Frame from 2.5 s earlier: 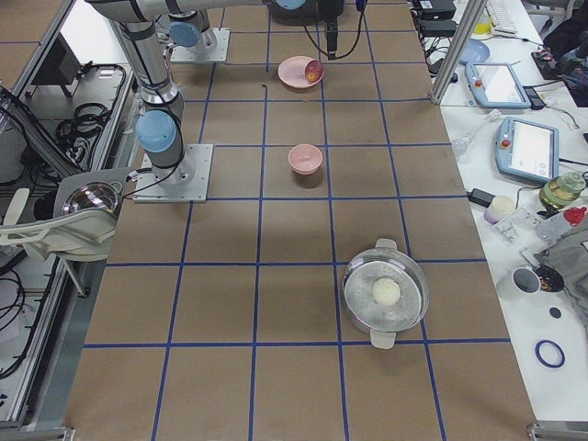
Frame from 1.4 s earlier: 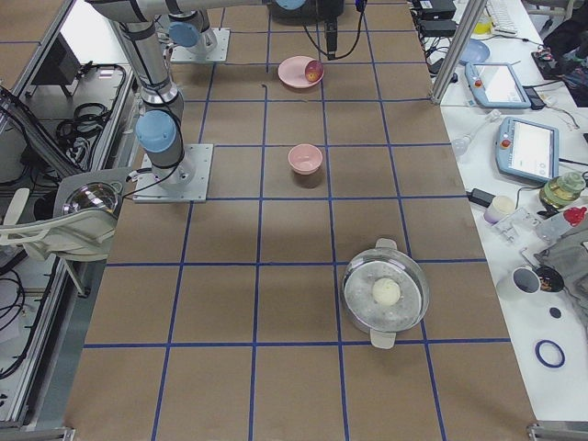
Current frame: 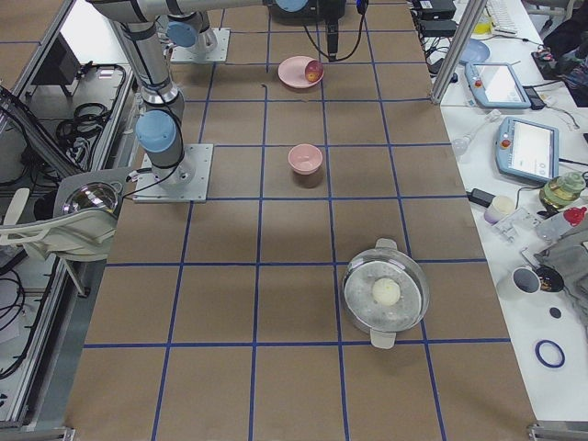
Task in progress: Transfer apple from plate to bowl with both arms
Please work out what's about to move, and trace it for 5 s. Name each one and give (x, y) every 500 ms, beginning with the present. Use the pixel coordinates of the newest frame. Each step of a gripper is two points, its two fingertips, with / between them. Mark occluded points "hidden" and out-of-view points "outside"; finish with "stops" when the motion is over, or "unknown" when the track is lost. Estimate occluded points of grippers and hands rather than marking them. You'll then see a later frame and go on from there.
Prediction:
small pink bowl: (305, 159) (305, 159) (305, 159) (305, 159) (304, 158) (305, 156) (315, 137) (312, 128) (307, 120) (302, 113) (302, 113)
left gripper: outside outside outside (308, 67)/(308, 58) (311, 72)/(312, 63) (312, 76)/(313, 67) (309, 73)/(310, 65) (309, 74)/(310, 66) (310, 76)/(310, 67) (310, 79)/(310, 70) (309, 88)/(308, 79)
right gripper: (333, 62)/(333, 56) (338, 86)/(338, 80) (326, 132)/(326, 125) (314, 168)/(314, 161) (309, 169)/(309, 164) (308, 170)/(308, 165) (315, 151)/(315, 147) (317, 141)/(317, 136) (318, 132)/(318, 126) (319, 121)/(319, 115) (317, 101)/(317, 95)

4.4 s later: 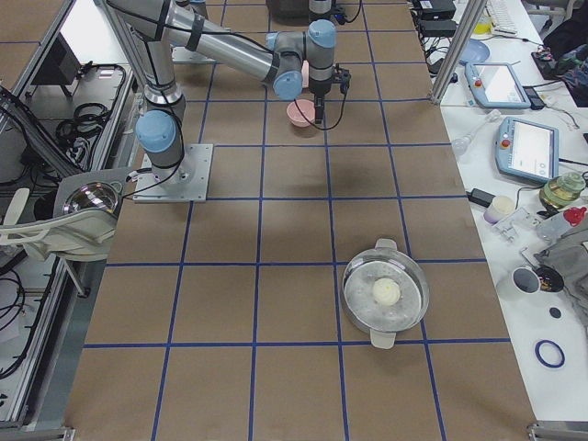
red apple: hidden hidden hidden (300, 99) (300, 105) (301, 110) stops
left gripper: (311, 77)/(311, 69) (309, 86)/(309, 78) (308, 95)/(307, 86) (306, 104)/(305, 95) (306, 110)/(305, 101) (307, 115)/(306, 106) (309, 115)/(308, 103) outside outside outside outside
right gripper: (319, 124)/(319, 118) (318, 104)/(318, 98) (316, 85)/(316, 78) (315, 65)/(315, 59) (318, 64)/(318, 57) (322, 63)/(322, 57) stops

